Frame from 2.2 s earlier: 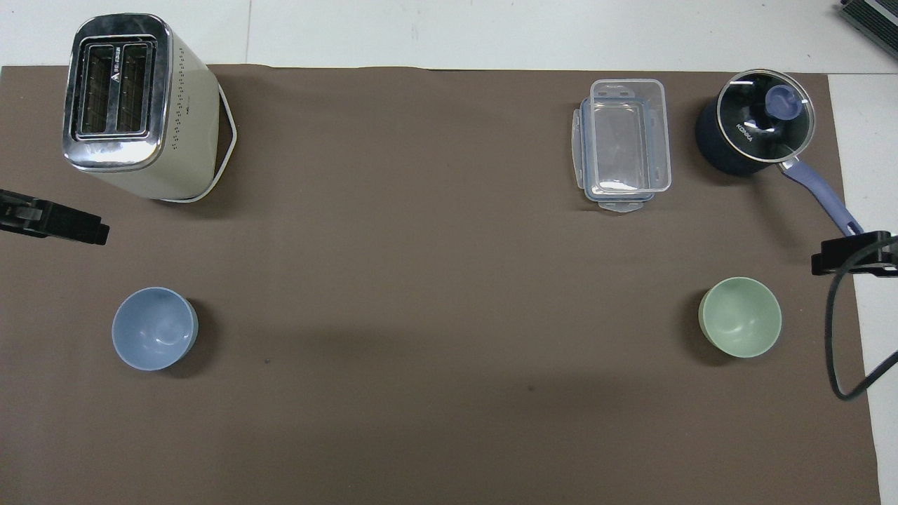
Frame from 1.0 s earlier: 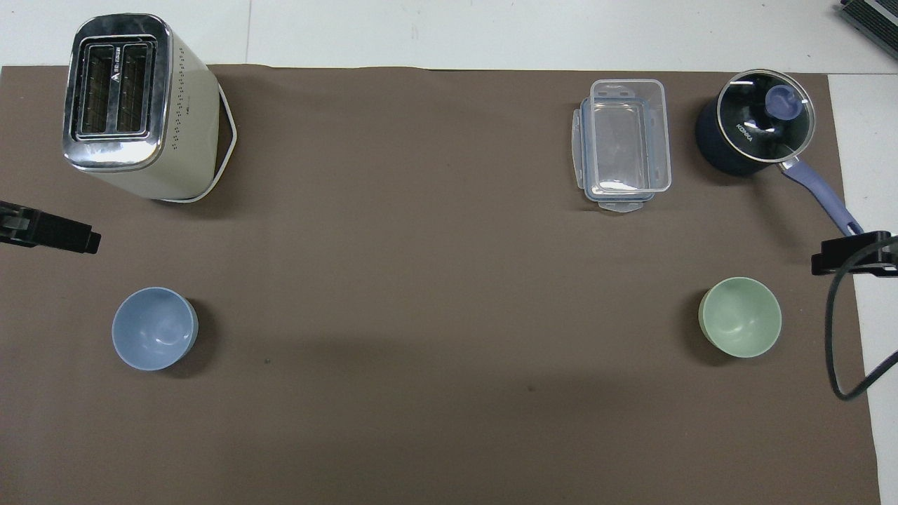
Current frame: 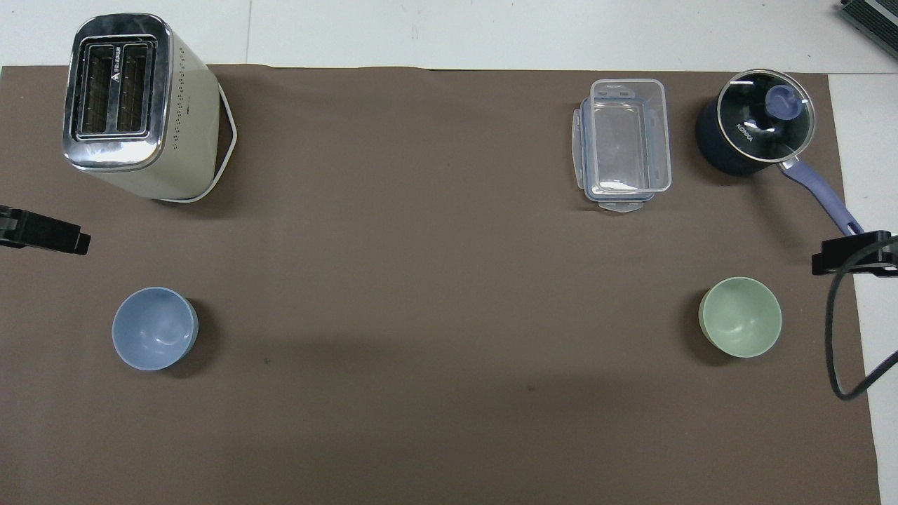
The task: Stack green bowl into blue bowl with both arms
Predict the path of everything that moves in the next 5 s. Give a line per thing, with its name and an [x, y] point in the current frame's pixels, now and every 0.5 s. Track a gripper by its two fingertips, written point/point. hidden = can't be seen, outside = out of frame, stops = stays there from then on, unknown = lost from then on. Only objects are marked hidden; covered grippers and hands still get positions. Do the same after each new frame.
blue bowl: [154, 328] [154, 328] [154, 328] [154, 328] [154, 328] [154, 328] [154, 337] [153, 347] [181, 336] [255, 329] [340, 329]
robot's left gripper: [80, 242]/[2, 230] [62, 254]/outside [64, 283]/[0, 274] [82, 311]/[26, 301] [111, 333]/[65, 327] [128, 343]/[89, 339] [131, 344]/[98, 340] [119, 340]/[117, 340] [132, 325]/[130, 324] [224, 317]/[222, 317] [323, 330]/[321, 329]

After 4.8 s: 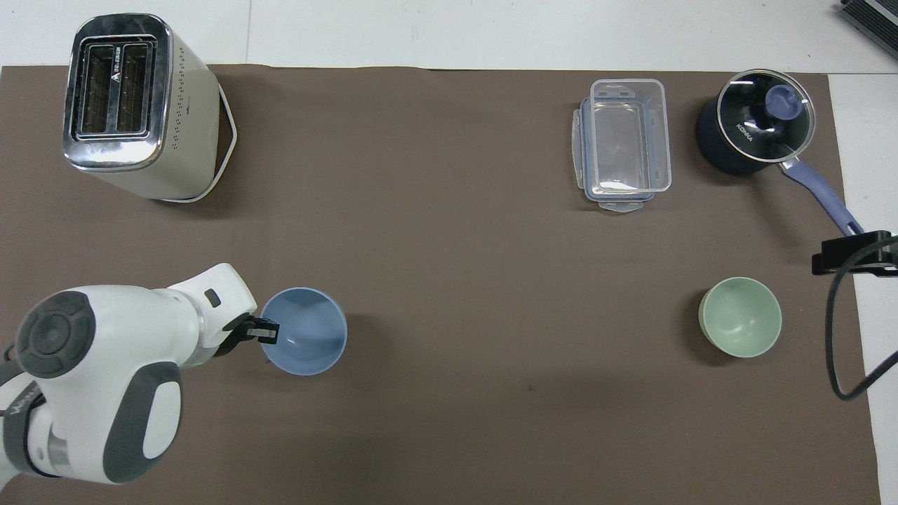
blue bowl: [303, 331] [377, 326] [413, 321] stops
robot's left gripper: [269, 321]/[267, 321] [359, 329]/[357, 329] [375, 319]/[373, 319] [390, 313]/[352, 314] [322, 265]/[267, 260] [216, 237]/[156, 224] [119, 229]/[50, 211] [111, 232]/[40, 212] [113, 232]/[42, 211] [123, 233]/[52, 211] [123, 236]/[52, 214]
robot's right gripper: outside/[820, 264] outside/[820, 264] outside/[820, 264] outside/[820, 264] outside/[820, 264] [885, 258]/[805, 258] [836, 255]/[771, 262] [814, 278]/[760, 285] [798, 300]/[747, 304] [789, 305]/[745, 308] [769, 303]/[765, 303]

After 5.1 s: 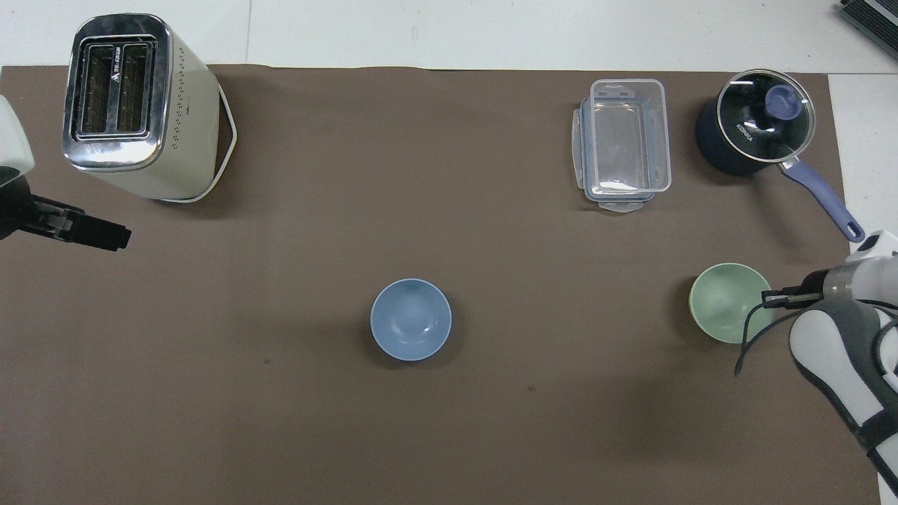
green bowl: [731, 303] [733, 282] [641, 268] [501, 294] [433, 307] [416, 313] [405, 321] stops
robot's left gripper: [121, 235]/[49, 215] [117, 234]/[44, 217] [116, 234]/[44, 217] [116, 234]/[43, 217] [116, 234]/[43, 217] [111, 232]/[37, 215] stops
robot's right gripper: [770, 298]/[768, 298] [776, 271]/[774, 272] [679, 257]/[677, 257] [544, 285]/[542, 286] [478, 302]/[475, 302] [460, 308]/[457, 308] [447, 314]/[445, 315] [450, 313]/[447, 313] [450, 312]/[447, 313] [451, 313]/[448, 313] [465, 309]/[434, 312]

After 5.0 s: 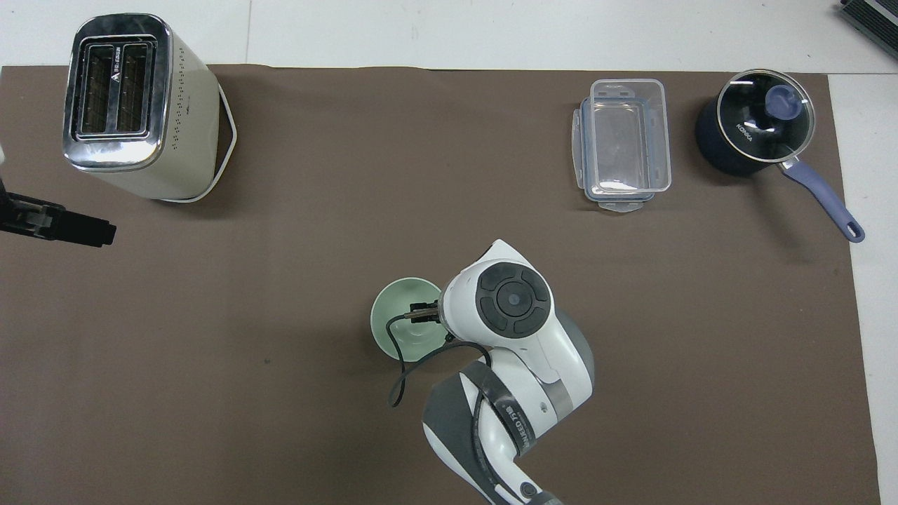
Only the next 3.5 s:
robot's right gripper: [466, 307]/[433, 310] [546, 266]/[487, 264] [663, 231]/[598, 223] [781, 236]/[706, 221] [886, 244]/[805, 225] [889, 259]/[809, 240] outside/[825, 247] outside/[823, 261]

